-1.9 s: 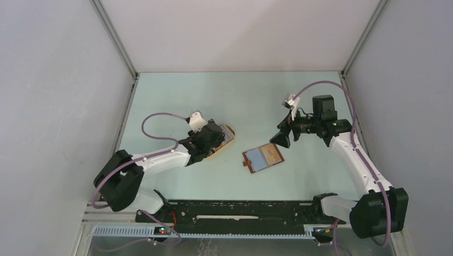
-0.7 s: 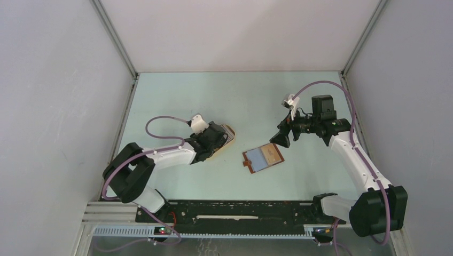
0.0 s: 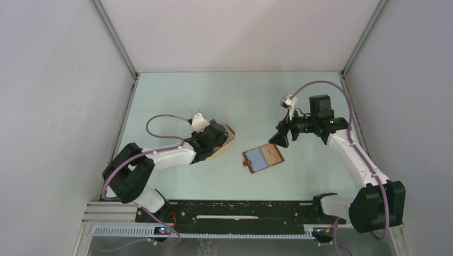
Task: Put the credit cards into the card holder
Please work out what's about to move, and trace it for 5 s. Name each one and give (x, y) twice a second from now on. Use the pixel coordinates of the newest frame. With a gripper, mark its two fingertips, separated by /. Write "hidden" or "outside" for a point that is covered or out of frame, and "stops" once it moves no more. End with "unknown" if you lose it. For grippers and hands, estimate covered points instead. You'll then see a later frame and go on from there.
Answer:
robot's right gripper: (269, 141)/(276, 129) (240, 134)/(245, 125) (225, 127)/(231, 124) (225, 131)/(231, 128) (224, 134)/(231, 130) (221, 137)/(229, 133) (223, 133)/(230, 132) (227, 131)/(231, 130) (229, 130)/(231, 129) (231, 129)/(231, 129) (232, 127)/(232, 127)

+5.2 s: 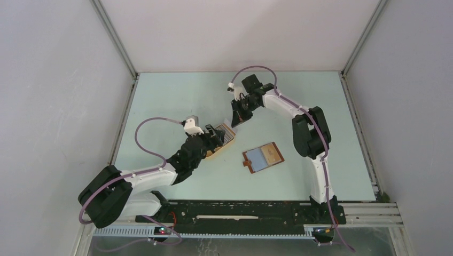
white card with black stripe: (230, 127) (232, 124) (238, 127) (257, 133) (270, 143) (272, 148) (271, 151) (269, 154) (268, 154) stops
robot's left gripper: (211, 133)/(224, 131) (211, 133)/(224, 131) (213, 136)/(225, 137) (230, 142)/(238, 153) (247, 153)/(253, 160) (257, 152)/(260, 154) (252, 156)/(254, 157) stops
robot's right gripper: (233, 126)/(233, 126) (235, 121)/(235, 121) (238, 122)/(238, 122) (265, 137)/(265, 137) (277, 142)/(277, 142) (277, 148)/(277, 148) (275, 150)/(275, 150) (274, 152)/(274, 152) (273, 153)/(273, 153) (272, 154)/(272, 154) (269, 152)/(269, 152)

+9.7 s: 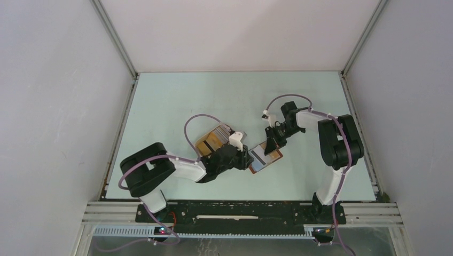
white card with black stripe: (260, 156) (258, 158) (256, 161) stops
robot's left gripper: (249, 157)/(253, 159) (247, 157)/(250, 158) (246, 157)/(249, 158) (244, 157)/(247, 158) (240, 156)/(243, 158) (228, 143)/(241, 151) (238, 160)/(244, 162) stops
robot's right gripper: (265, 154)/(265, 154) (262, 157)/(264, 155) (258, 163)/(261, 159) (257, 166)/(261, 158) (258, 157)/(261, 149) (261, 163)/(258, 150) (262, 170)/(258, 157) (260, 170)/(256, 156) (260, 171)/(255, 157) (259, 170)/(255, 157) (258, 167)/(255, 155)

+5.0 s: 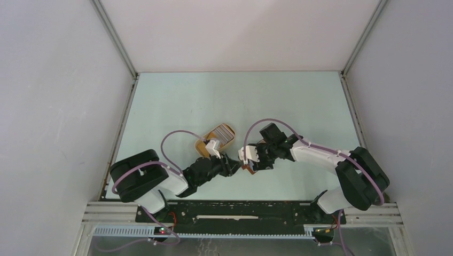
robot's left gripper: (237, 161)/(242, 162) (238, 159)/(243, 160) (243, 154)/(248, 154) (244, 153)/(250, 151) (245, 154)/(251, 152) (247, 153)/(253, 151) (249, 152)/(254, 149) (251, 152)/(256, 150) (252, 153)/(257, 151) (257, 150)/(262, 149) (257, 151)/(263, 151)
robot's right gripper: (258, 167)/(255, 155) (258, 165)/(256, 153) (258, 164)/(256, 153) (258, 164)/(256, 153) (258, 164)/(256, 152) (258, 164)/(256, 153) (259, 166)/(256, 151) (269, 149)/(271, 141) (277, 143)/(277, 142) (272, 150)/(272, 150) (270, 149)/(270, 149)

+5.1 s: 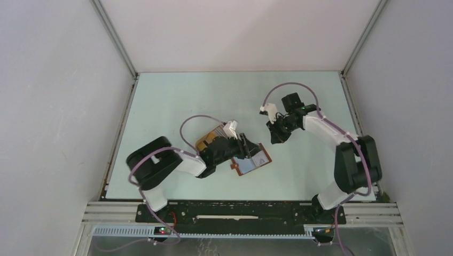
robot's left gripper: (256, 147)/(262, 148) (230, 128)/(244, 133) (204, 122)/(221, 122) (198, 127)/(214, 125) stops
robot's right gripper: (272, 142)/(272, 142) (267, 137)/(274, 119) (237, 126)/(242, 115) (223, 127)/(230, 121) (224, 131)/(231, 126) (223, 132)/(230, 128) (221, 136)/(229, 132) (221, 135)/(228, 133) (223, 133)/(229, 131) (226, 130)/(230, 130) (227, 130)/(230, 129)

